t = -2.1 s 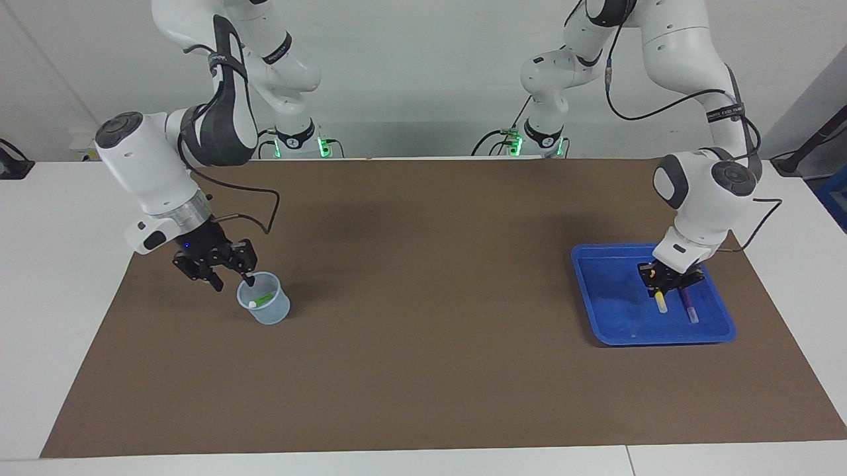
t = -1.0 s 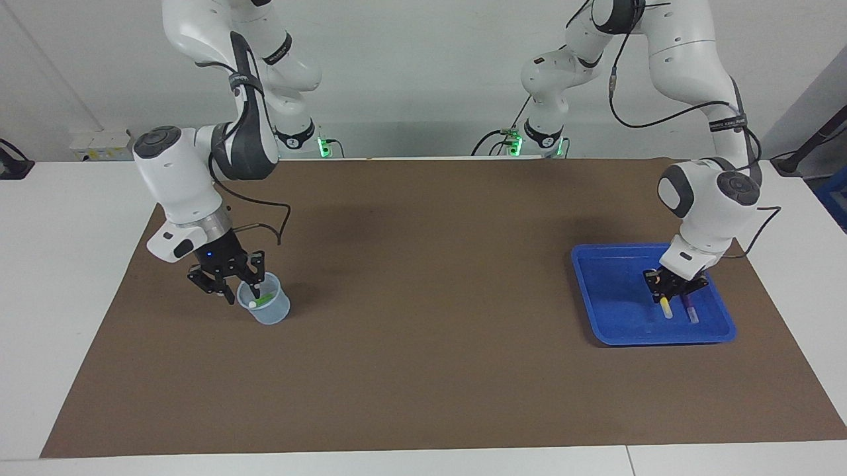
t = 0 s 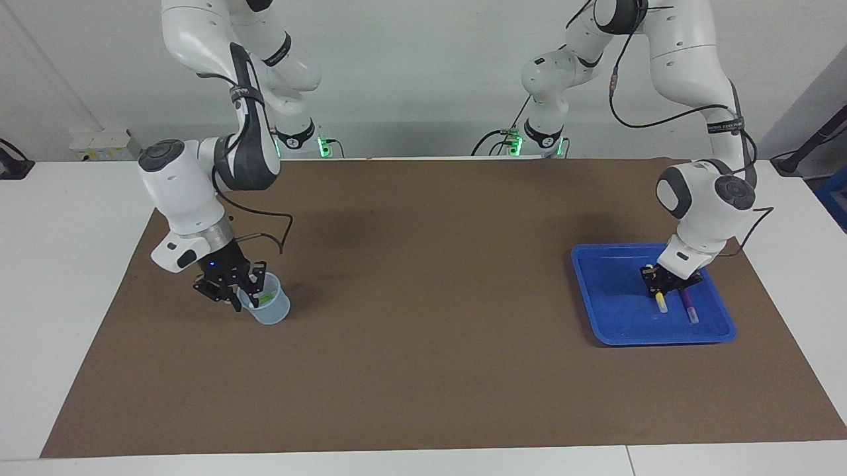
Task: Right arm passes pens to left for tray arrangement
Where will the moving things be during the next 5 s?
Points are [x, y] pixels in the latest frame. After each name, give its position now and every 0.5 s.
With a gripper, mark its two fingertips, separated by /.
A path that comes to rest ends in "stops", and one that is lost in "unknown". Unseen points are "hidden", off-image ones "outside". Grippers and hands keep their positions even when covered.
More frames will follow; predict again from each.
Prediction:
green pen: [263, 300] [263, 300] [263, 299] [263, 299] [263, 299] [259, 299] [247, 290] [242, 267] [261, 246] [294, 227] [361, 217]
robot's left gripper: [654, 296]/[660, 296] [651, 296]/[660, 296] [645, 295]/[665, 296] [641, 297]/[678, 297] [643, 296]/[683, 296] [641, 290]/[680, 288] [637, 284]/[677, 282] [630, 276]/[668, 273] [609, 265]/[642, 258] [563, 248]/[583, 231] [526, 242]/[534, 214]
robot's right gripper: [240, 309]/[257, 305] [247, 310]/[262, 306] [248, 310]/[262, 307] [251, 310]/[259, 308] [251, 310]/[259, 308] [248, 311]/[257, 309] [234, 303]/[243, 300] [229, 277]/[238, 274] [245, 249]/[254, 246] [270, 238]/[279, 236] [338, 226]/[346, 227]

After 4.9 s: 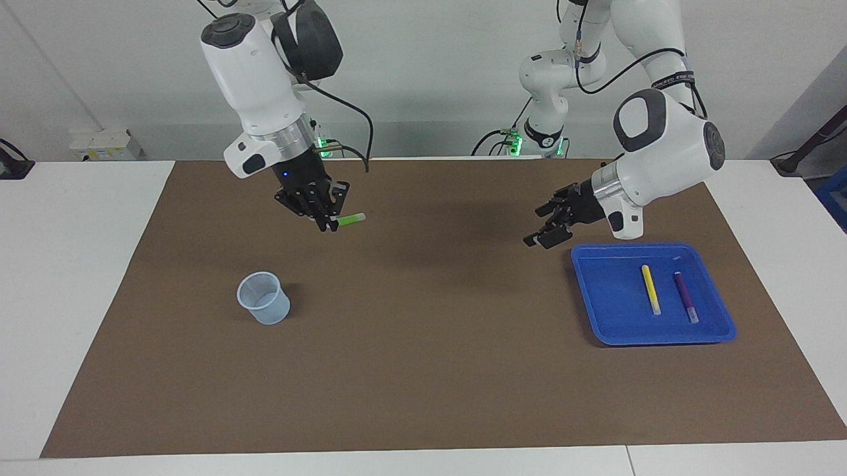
green pen: [348, 219] [407, 201] [437, 192] [435, 196] [435, 207] [444, 212] stops
robot's left gripper: [530, 243]/[539, 216] [510, 238]/[510, 203] [495, 233]/[489, 195] [466, 211]/[463, 174] [459, 210]/[454, 177] [456, 214]/[448, 181] [494, 204]/[485, 171] [482, 209]/[471, 179] [469, 211]/[458, 184] [457, 213]/[446, 188] [457, 221]/[446, 196]
robot's right gripper: [325, 229]/[333, 229] [392, 205]/[399, 207] [410, 192]/[416, 195] [405, 196]/[410, 200] [402, 200]/[407, 204] [413, 203]/[417, 207] stops

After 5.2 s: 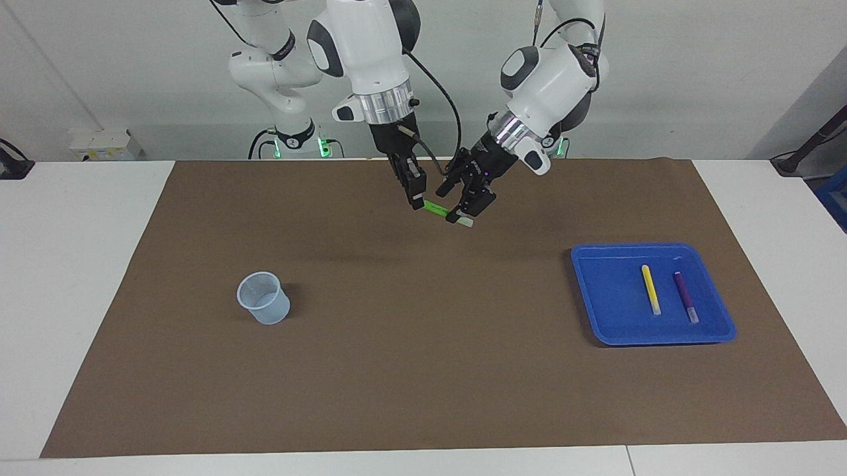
green pen: [447, 213] [446, 210] [448, 212] [464, 216] [502, 223] [540, 230] [584, 243] [600, 254] [608, 273] [612, 282] [612, 284]
robot's left gripper: [452, 221]/[441, 197] [446, 217]/[442, 209] [447, 218]/[444, 212] [457, 222]/[457, 217] [499, 226]/[501, 223] [534, 231]/[539, 230] [581, 245]/[588, 245] [599, 257]/[606, 258] [606, 278]/[613, 278] [610, 284]/[617, 284] [607, 289]/[613, 289]
robot's right gripper: [415, 203]/[419, 208] [415, 205]/[418, 209] [415, 204]/[418, 208] [409, 193]/[424, 212] [377, 194]/[407, 212] [299, 197]/[340, 208] [229, 194]/[275, 198] [194, 191]/[241, 194] [190, 190]/[237, 193] [194, 190]/[241, 192] [196, 189]/[244, 191]

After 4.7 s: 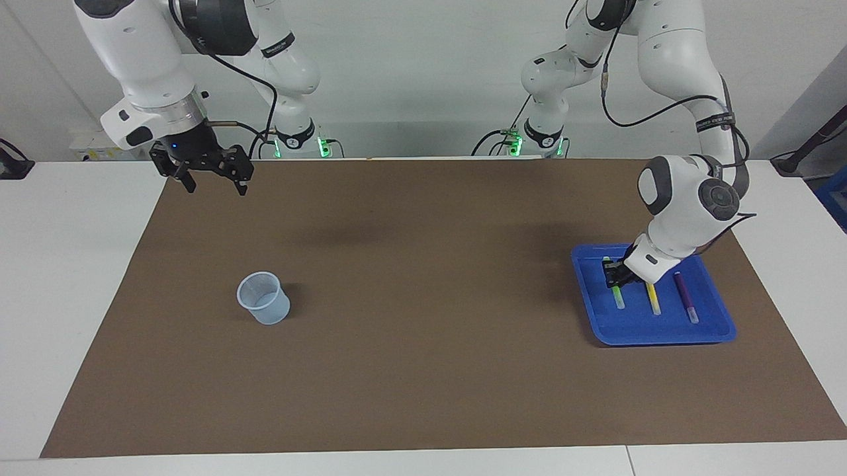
robot's left gripper: [611, 286]/[618, 286] [606, 288]/[613, 288] [608, 288]/[614, 288] [605, 288]/[612, 288] [606, 289]/[613, 290] [597, 289]/[624, 289] [605, 293]/[637, 293] [615, 296]/[651, 295] [629, 292]/[668, 291] [656, 275]/[699, 273] [660, 270]/[705, 267]

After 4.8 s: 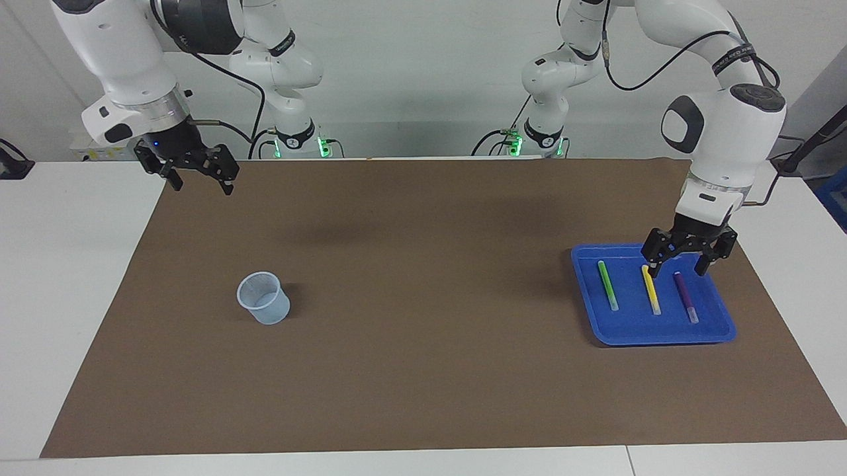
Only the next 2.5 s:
robot's left gripper: [657, 273]/[701, 271] [669, 249]/[716, 245] [649, 212]/[693, 207] [644, 184]/[688, 178] [626, 164]/[669, 162] [626, 161]/[671, 164]

